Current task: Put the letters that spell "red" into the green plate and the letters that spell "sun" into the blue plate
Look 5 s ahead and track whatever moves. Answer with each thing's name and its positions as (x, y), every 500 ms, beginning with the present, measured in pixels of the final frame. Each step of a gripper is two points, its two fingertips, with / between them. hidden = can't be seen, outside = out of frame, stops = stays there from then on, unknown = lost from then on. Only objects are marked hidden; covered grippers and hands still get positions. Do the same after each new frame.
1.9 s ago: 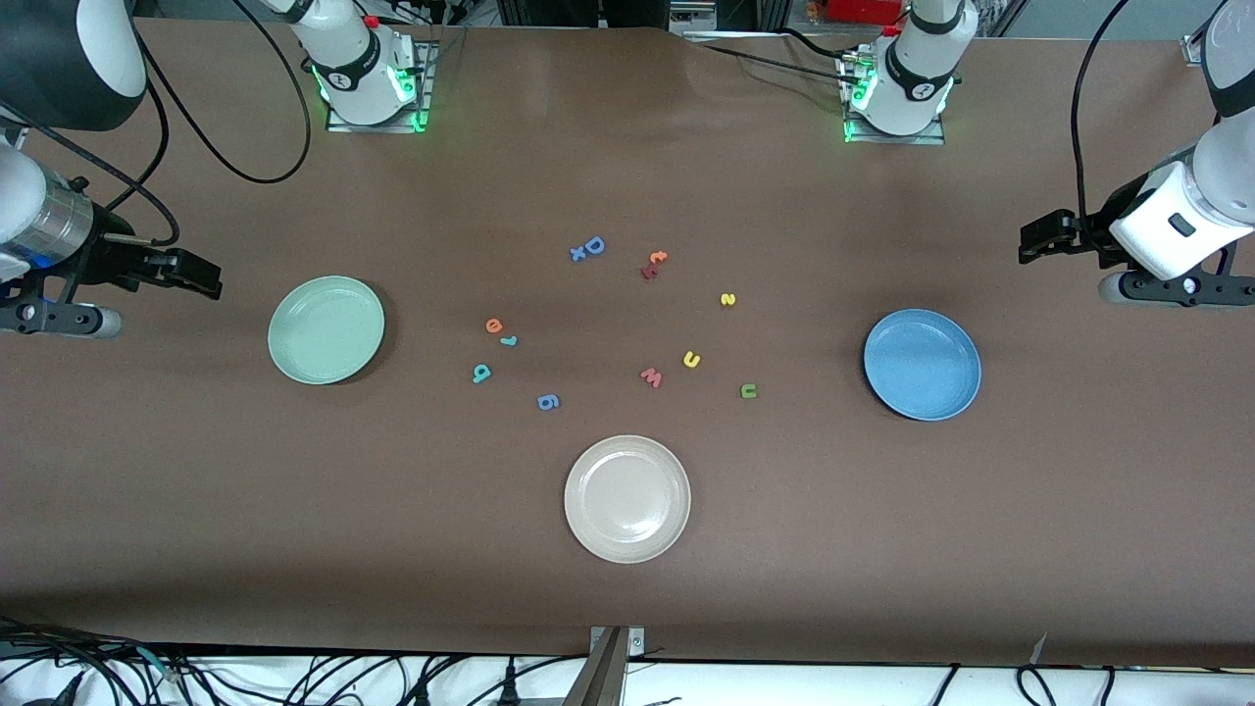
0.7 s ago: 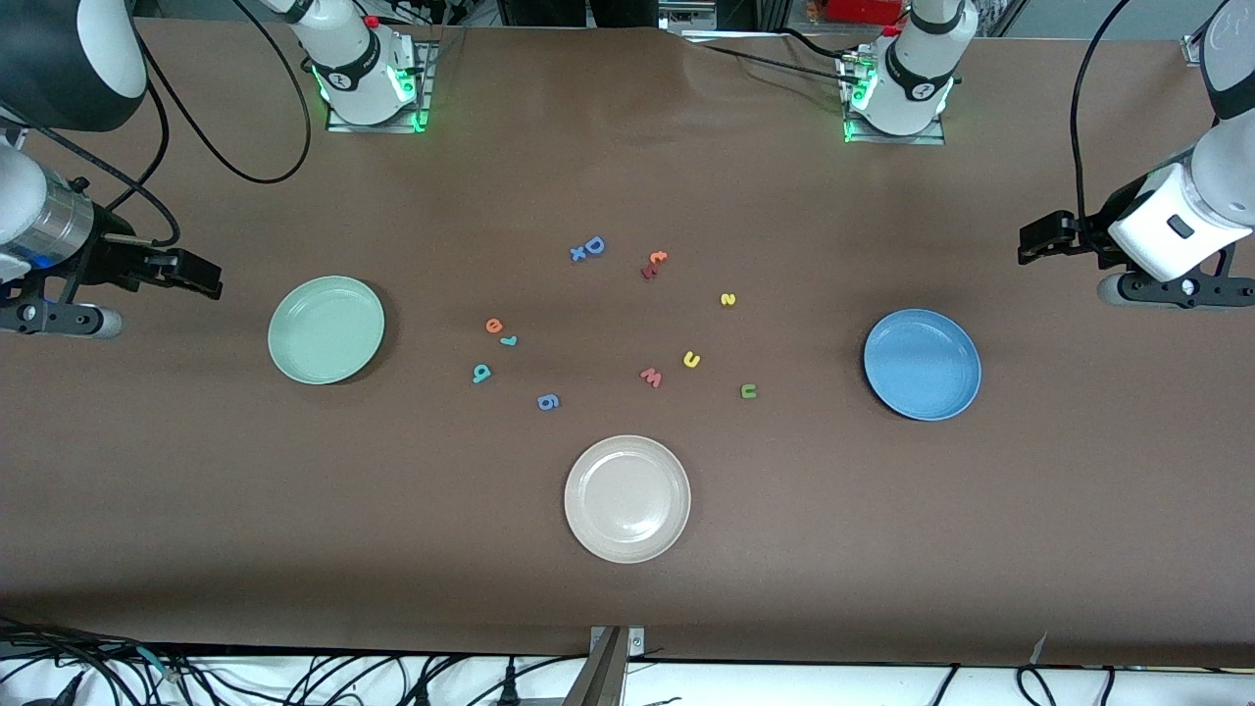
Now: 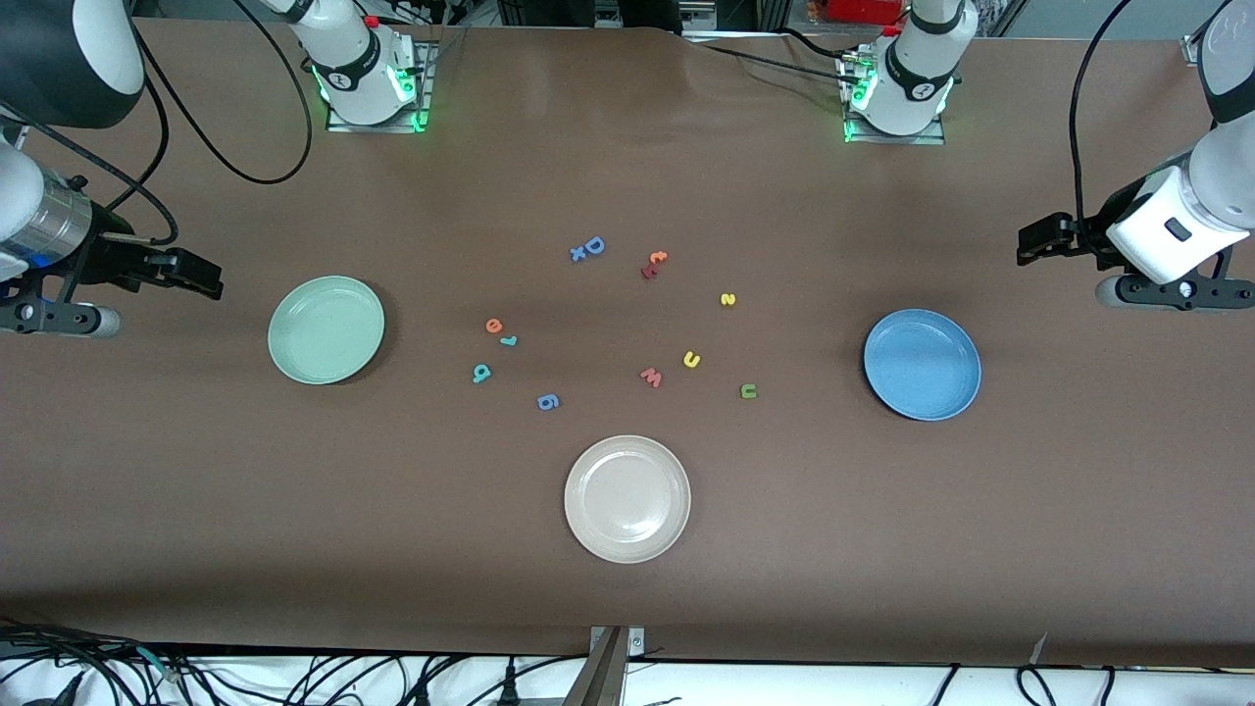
robot's left gripper: (1021, 258)/(1095, 262) (1021, 258)/(1095, 262) (1021, 258)/(1095, 262) (1021, 258)/(1095, 262) (1021, 258)/(1094, 262) (947, 286)/(1017, 284) (862, 322)/(925, 322) (783, 335)/(838, 336) (730, 359)/(781, 360) (727, 383)/(777, 386) (726, 385)/(774, 389)
robot's right gripper: (143, 286)/(217, 293) (189, 290)/(260, 298) (311, 330)/(376, 339) (399, 345)/(457, 349) (439, 332)/(491, 332) (464, 331)/(513, 329) (474, 331)/(509, 329) (481, 330)/(503, 329) (486, 329)/(494, 329) (414, 329)/(422, 329) (380, 326)/(389, 326)

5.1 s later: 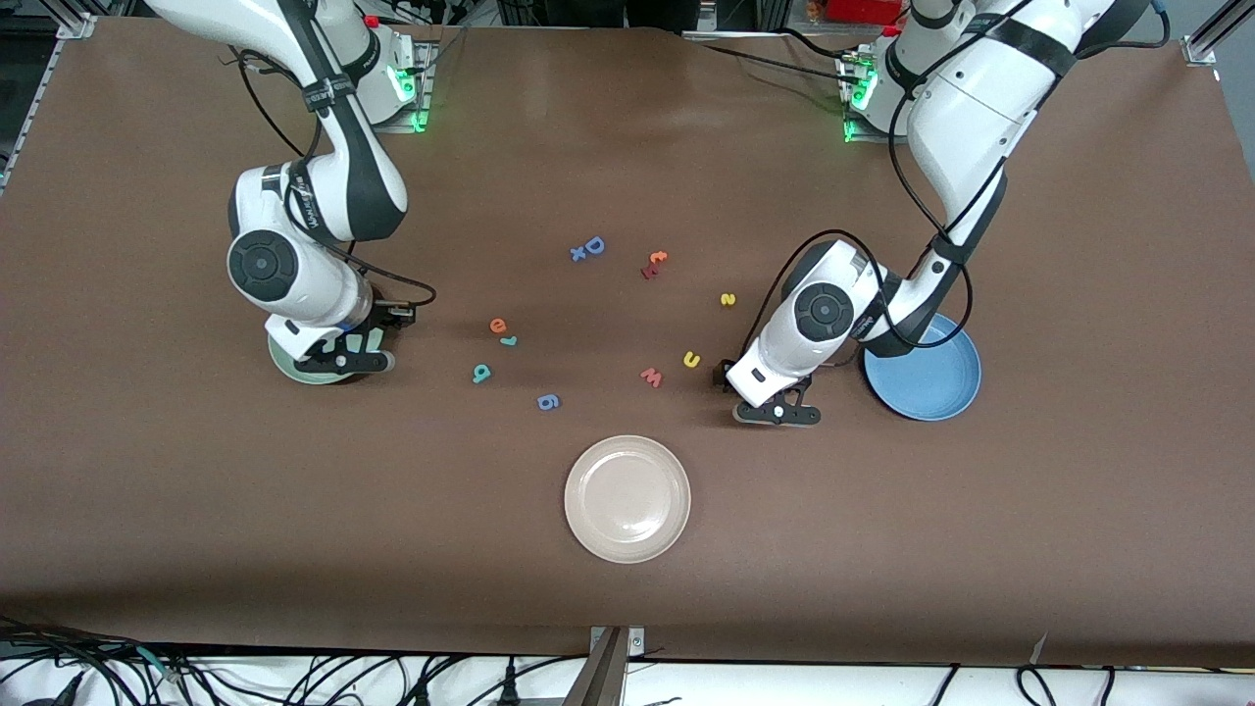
orange letter e: (498, 326) (498, 326) (498, 326) hidden hidden hidden hidden (351, 329) hidden hidden hidden
robot's left gripper: (726, 386)/(774, 390) (725, 386)/(767, 389) (729, 389)/(756, 390) (734, 390)/(749, 391) (777, 381)/(792, 382) (846, 347)/(862, 348) (907, 344)/(925, 347) (855, 344)/(907, 352) (763, 342)/(816, 343) (718, 310)/(768, 307) (707, 297)/(756, 293)
robot's right gripper: (385, 325)/(396, 325) (410, 319)/(458, 320) (465, 319)/(517, 321) (481, 326)/(529, 326) (479, 323)/(523, 322) (492, 325)/(509, 324) (490, 323)/(504, 322) (394, 323)/(410, 323) (292, 321)/(308, 322) (282, 322)/(300, 322) (287, 332)/(337, 335)

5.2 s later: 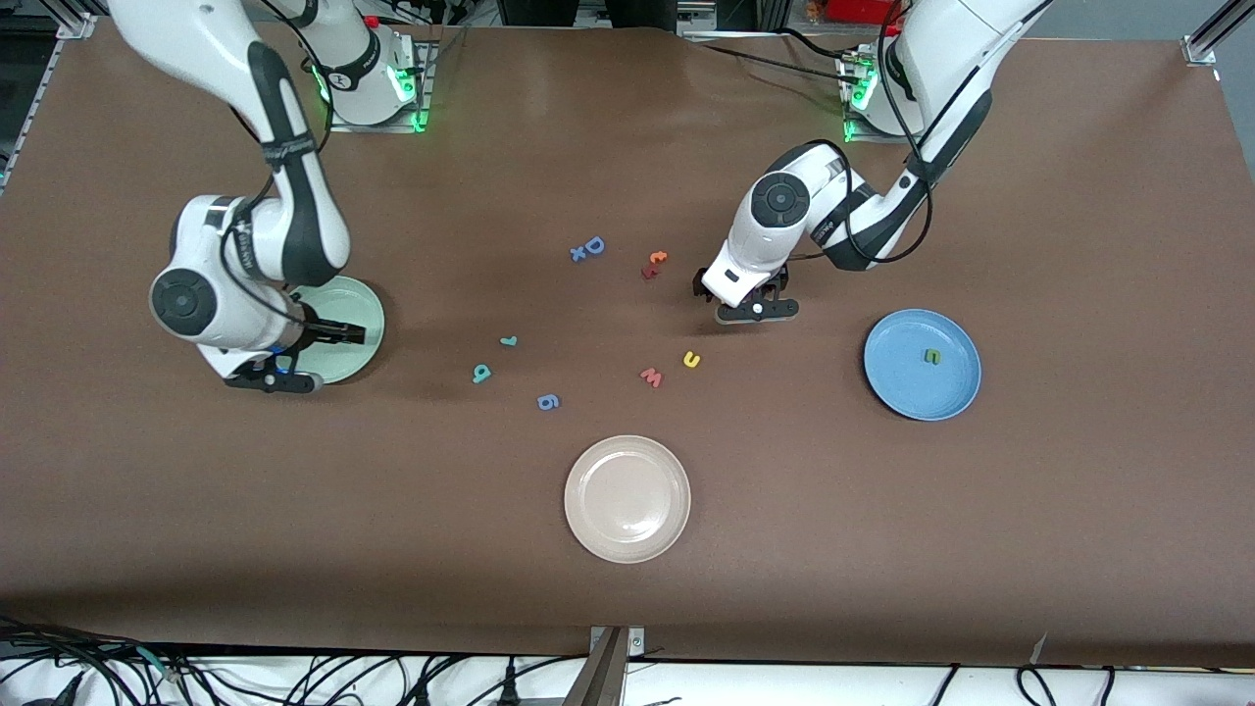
robot's left gripper: (709, 296)/(757, 293) (708, 297)/(754, 296) (708, 299)/(743, 298) (714, 299)/(735, 299) (718, 300)/(732, 299) (721, 301)/(735, 300) (786, 324)/(802, 323) (895, 343)/(912, 344) (887, 345)/(928, 349) (785, 347)/(839, 341) (706, 356)/(752, 340)
robot's right gripper: (306, 332)/(358, 338) (418, 309)/(468, 324) (478, 324)/(527, 329) (479, 334)/(525, 332) (478, 339)/(523, 336) (486, 342)/(518, 340) (495, 342)/(522, 340) (501, 342)/(517, 341) (502, 341)/(517, 340) (452, 334)/(468, 335) (351, 329)/(368, 332)

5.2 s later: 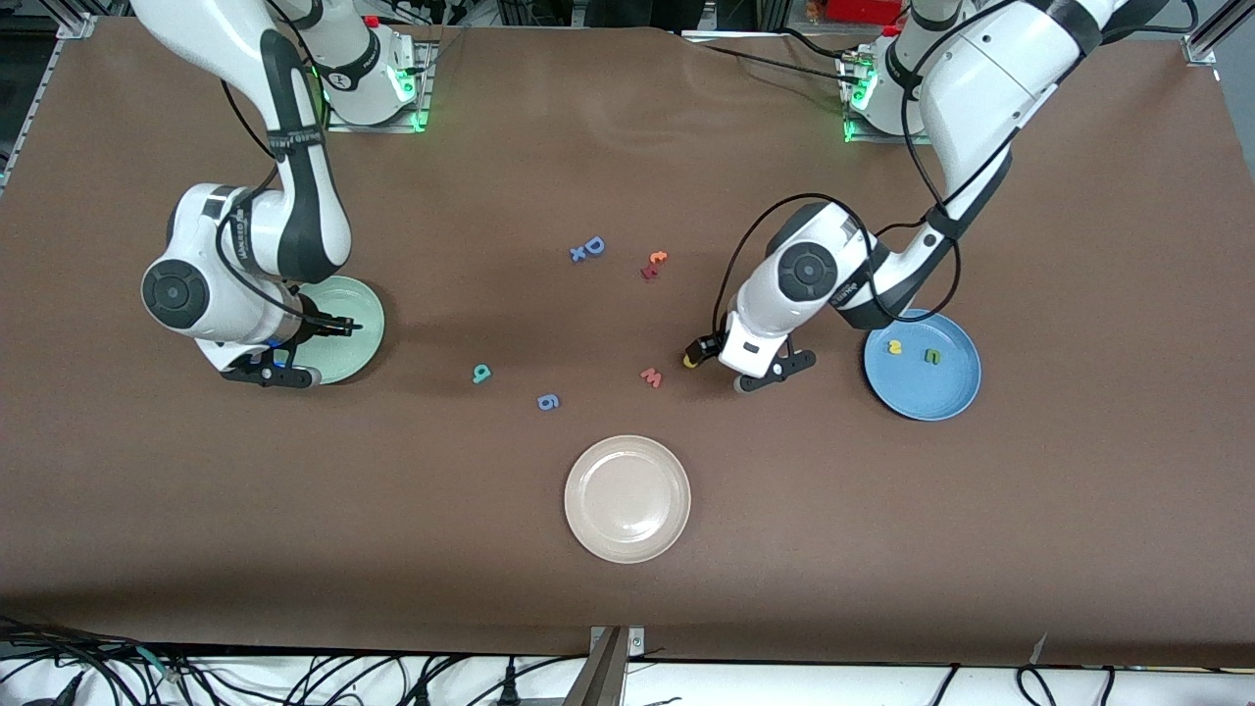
robot's left gripper: (698, 357)/(743, 339) (687, 354)/(727, 329) (679, 368)/(713, 335) (679, 374)/(709, 338) (677, 375)/(704, 338) (676, 376)/(699, 340) (679, 374)/(695, 348) (681, 374)/(693, 354) (682, 373)/(692, 357) (683, 372)/(691, 359) (700, 373)/(708, 360)
robot's right gripper: (326, 328)/(343, 330) (316, 321)/(332, 323) (305, 328)/(346, 333) (369, 333)/(410, 343) (417, 344)/(455, 359) (447, 369)/(484, 387) (457, 374)/(498, 394) (461, 370)/(501, 388) (477, 375)/(495, 383) (479, 371)/(493, 378) (410, 351)/(426, 357)

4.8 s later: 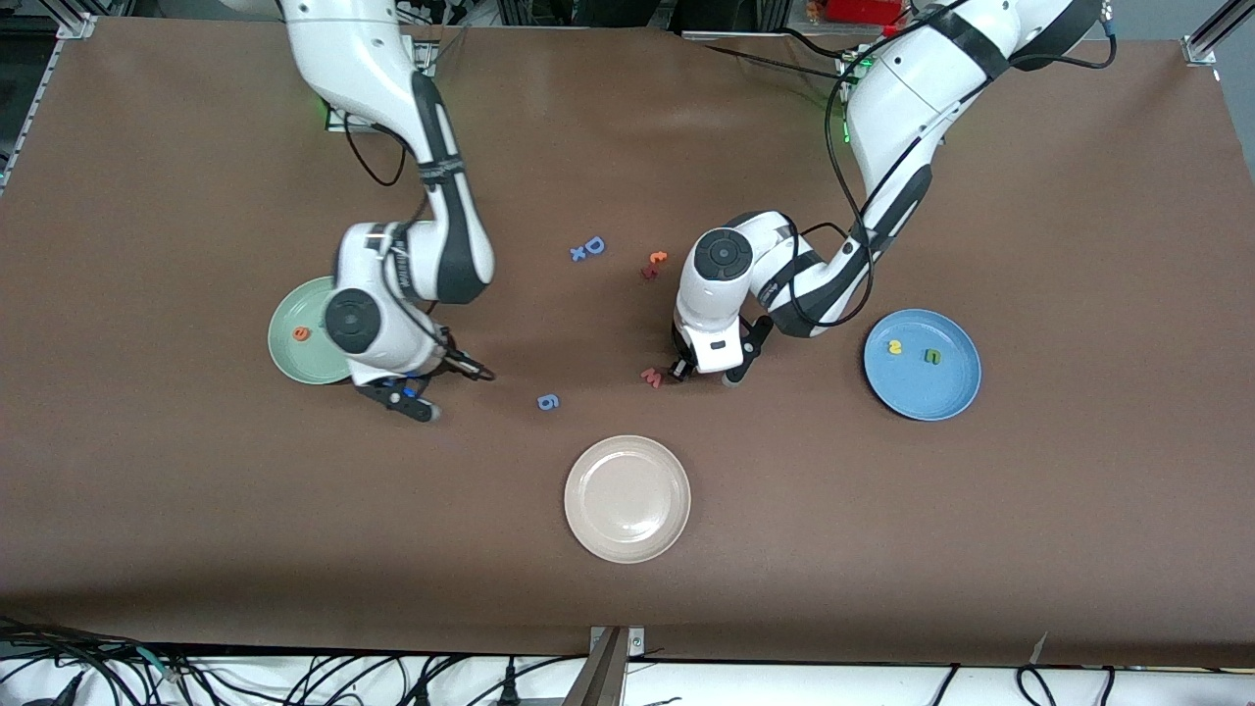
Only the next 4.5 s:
robot's left gripper: (683, 372)/(692, 359) (737, 374)/(747, 362) (812, 369)/(824, 359) (896, 364)/(911, 357) (905, 367)/(941, 352) (910, 374)/(962, 352) (937, 377)/(993, 357) (994, 348)/(1058, 340) (1045, 262)/(1123, 254) (1065, 227)/(1146, 222)
robot's right gripper: (451, 359)/(466, 366) (365, 340)/(381, 345) (340, 329)/(356, 333) (332, 332)/(359, 338) (278, 322)/(331, 334) (232, 299)/(293, 311) (196, 283)/(258, 297) (183, 296)/(242, 309) (176, 295)/(238, 305) (133, 287)/(198, 295)

